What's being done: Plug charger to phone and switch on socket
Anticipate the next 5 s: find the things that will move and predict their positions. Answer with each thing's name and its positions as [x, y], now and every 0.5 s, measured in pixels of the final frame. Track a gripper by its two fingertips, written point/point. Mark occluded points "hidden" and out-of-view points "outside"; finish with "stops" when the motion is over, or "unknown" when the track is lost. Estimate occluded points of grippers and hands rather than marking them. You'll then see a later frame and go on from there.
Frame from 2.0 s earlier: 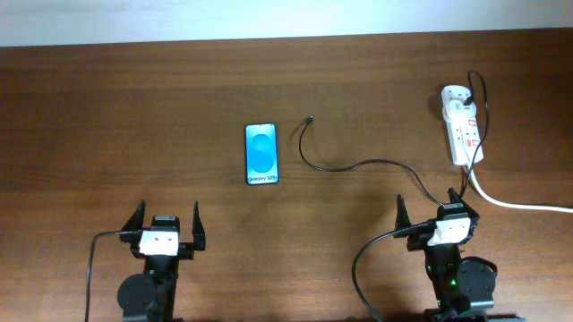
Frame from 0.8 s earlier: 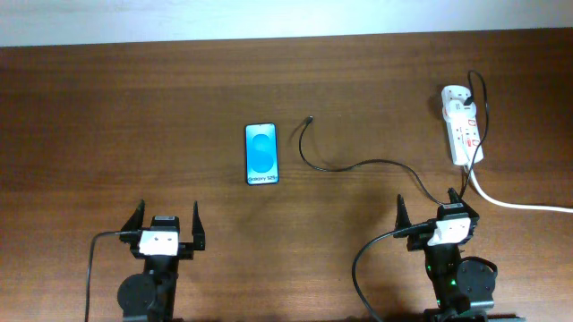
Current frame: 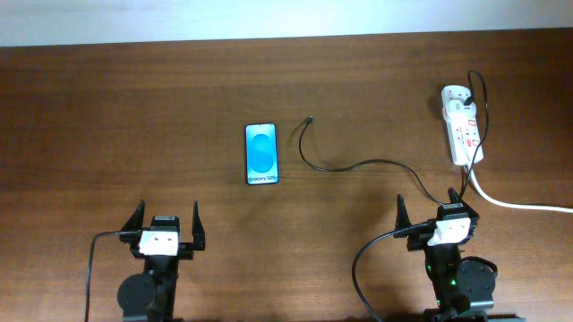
blue-screen smartphone: [261, 154] [261, 154] [261, 154] [261, 154] [261, 154] [261, 154] [261, 154] [260, 154] [260, 152] [260, 148] [256, 129]
robot's left gripper: [145, 203]/[195, 204] [144, 203]/[194, 204] [146, 203]/[195, 204] [161, 137]/[208, 146] [194, 117]/[234, 124] [244, 126]/[279, 128] [243, 139]/[278, 138] [243, 153]/[278, 153] [247, 152]/[276, 152] [248, 150]/[277, 150] [243, 124]/[274, 120]
robot's right gripper: [401, 196]/[449, 190] [401, 196]/[449, 190] [394, 197]/[441, 186] [392, 179]/[439, 164] [381, 159]/[424, 150] [373, 160]/[413, 153] [372, 162]/[411, 156] [372, 163]/[411, 157] [372, 162]/[411, 156] [372, 162]/[411, 156] [372, 157]/[411, 151]

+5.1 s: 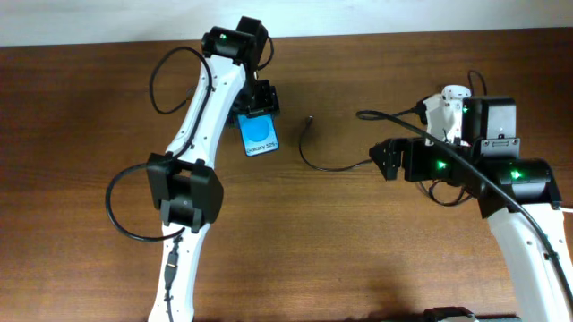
blue-screen smartphone: [255, 124] [250, 118] [276, 107] [293, 98] [265, 111] [276, 112] [288, 114] [299, 115] [348, 127] [365, 161] [350, 122]
robot's left gripper: [242, 124]/[273, 117] [236, 128]/[262, 106] [271, 123]/[290, 91] [288, 115]/[299, 77] [261, 127]/[273, 95] [266, 132]/[281, 102] [269, 132]/[283, 100] [271, 117]/[273, 113] [243, 111]/[255, 108] [229, 135]/[243, 132] [275, 133]/[285, 128]
robot's right gripper: [372, 153]/[411, 149] [354, 134]/[391, 140] [361, 132]/[397, 143] [362, 137]/[398, 148] [299, 105]/[326, 115] [277, 113]/[289, 117] [283, 113]/[284, 114] [311, 109]/[311, 109] [360, 121]/[361, 122] [377, 157]/[377, 157] [366, 122]/[366, 122]

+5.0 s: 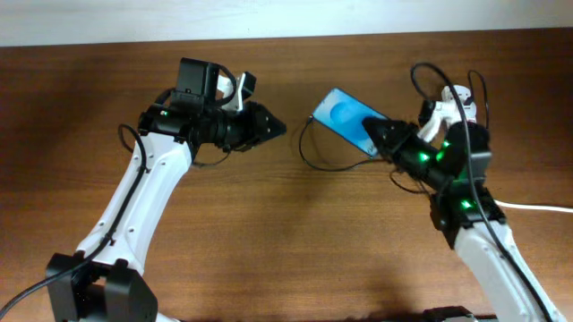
blue-screen smartphone: [350, 122] [323, 92] [314, 91] [304, 91] [296, 92] [279, 131] [244, 150] [227, 145] [227, 143] stops
robot's left gripper: [275, 133]/[285, 128] [284, 97]/[291, 89] [294, 88]/[300, 81] [292, 73]/[297, 66] [291, 73]/[291, 72] [281, 109]/[282, 108] [241, 130]/[242, 130] [231, 123]/[232, 123] stops
robot's right gripper: [366, 122]/[366, 122] [338, 96]/[338, 97] [321, 96]/[321, 96] [309, 95]/[309, 95] [301, 98]/[298, 105] [334, 109]/[341, 122] [322, 136]/[343, 146] [315, 103]/[329, 111] [305, 121]/[314, 127] [301, 123]/[307, 128] [307, 121]/[308, 121]

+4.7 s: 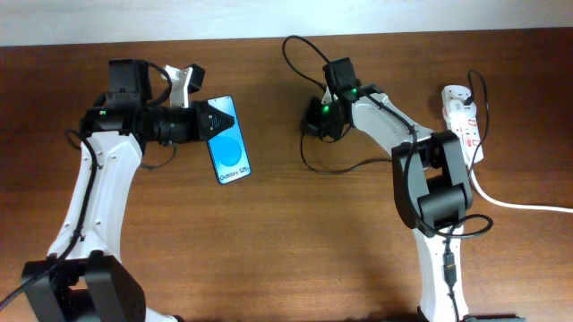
blue-screen smartphone: [227, 140] [227, 140] [227, 140] [234, 125] [242, 110] stops
black charger cable: [409, 165] [418, 162] [424, 162] [408, 173] [390, 181] [377, 181] [373, 179] stops
robot's left gripper: [230, 121]/[231, 121] [230, 120]/[231, 120] [230, 120]/[231, 120] [230, 120]/[230, 120] [247, 82]/[247, 82] [248, 87]/[248, 86] stops
robot's right gripper: [302, 127]/[302, 127] [316, 118]/[316, 118] [345, 128]/[345, 128] [343, 183]/[343, 183] [277, 183]/[277, 183] [255, 180]/[255, 180] [252, 181]/[252, 181] [259, 171]/[259, 171] stops

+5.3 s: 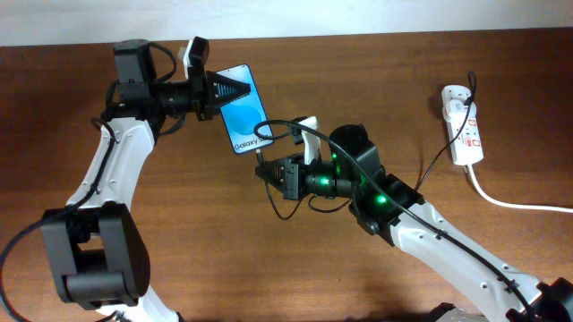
blue-screen smartphone: [244, 108] [244, 107] [249, 106] [259, 113] [247, 141] [236, 159] [234, 162] stops
black charger cable: [373, 177] [373, 177] [375, 176] [377, 177] [369, 182] [362, 187] stops
robot's left gripper: [249, 90]/[249, 89] [249, 89]/[249, 88] [254, 88]/[255, 88] [270, 93]/[270, 93] [257, 137]/[258, 137] [249, 154]/[250, 154] [243, 155]/[245, 155] [234, 154]/[242, 152] [226, 156]/[243, 152] [202, 146]/[225, 143] [169, 107]/[216, 103]
robot's right gripper: [259, 169]/[259, 169] [258, 169]/[258, 169] [263, 166]/[263, 166] [264, 163]/[276, 160] [293, 158]/[308, 154] [296, 159]/[311, 155] [296, 160]/[312, 156] [297, 159]/[313, 155] [297, 160]/[314, 156] [307, 161]/[324, 159] [446, 136]/[478, 153]

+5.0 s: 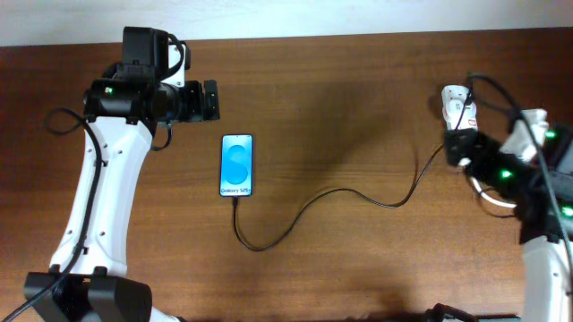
robot's right gripper: [446, 136]/[478, 153] [516, 124]/[538, 155] [491, 120]/[523, 145] [481, 125]/[512, 149] [474, 119]/[503, 145] [474, 123]/[502, 149] [470, 124]/[500, 149] [507, 98]/[552, 122] [427, 130]/[479, 129] [417, 144]/[477, 123] [395, 190]/[447, 175]

